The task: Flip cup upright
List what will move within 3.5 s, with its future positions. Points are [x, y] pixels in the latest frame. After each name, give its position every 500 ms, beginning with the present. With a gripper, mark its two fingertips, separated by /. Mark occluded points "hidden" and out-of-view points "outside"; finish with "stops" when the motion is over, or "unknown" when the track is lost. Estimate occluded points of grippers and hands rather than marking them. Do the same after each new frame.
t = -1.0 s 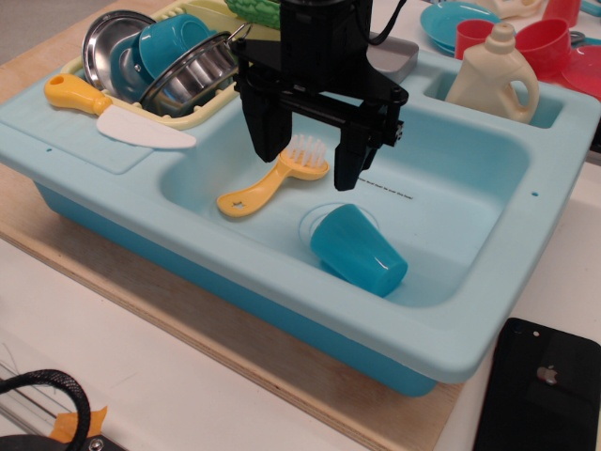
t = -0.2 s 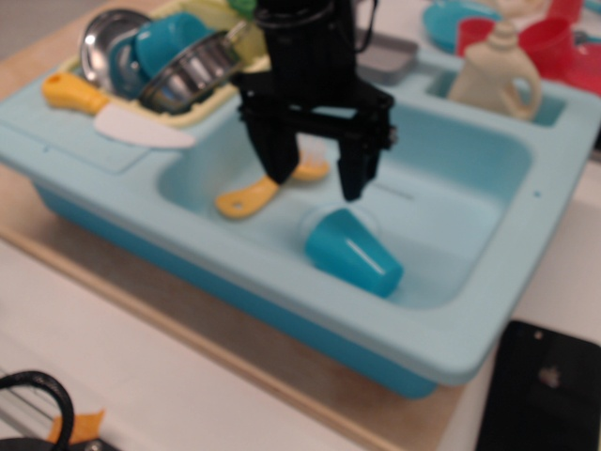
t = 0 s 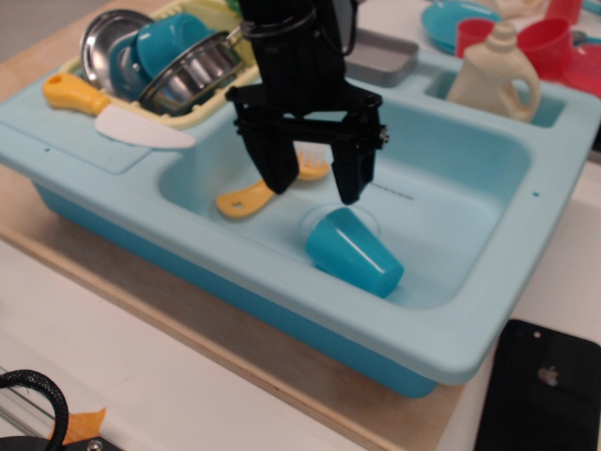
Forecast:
teal plastic cup: [354, 253] [355, 252] [354, 252] [358, 252] [329, 238] [329, 213] [326, 207] [338, 220]
black robot gripper: [280, 191]/[349, 202] [296, 214]/[362, 216] [314, 232]/[376, 229] [371, 236]/[385, 237] [359, 225]/[369, 226] [358, 189]/[369, 192] [353, 192]/[363, 195] [358, 201]/[367, 205]

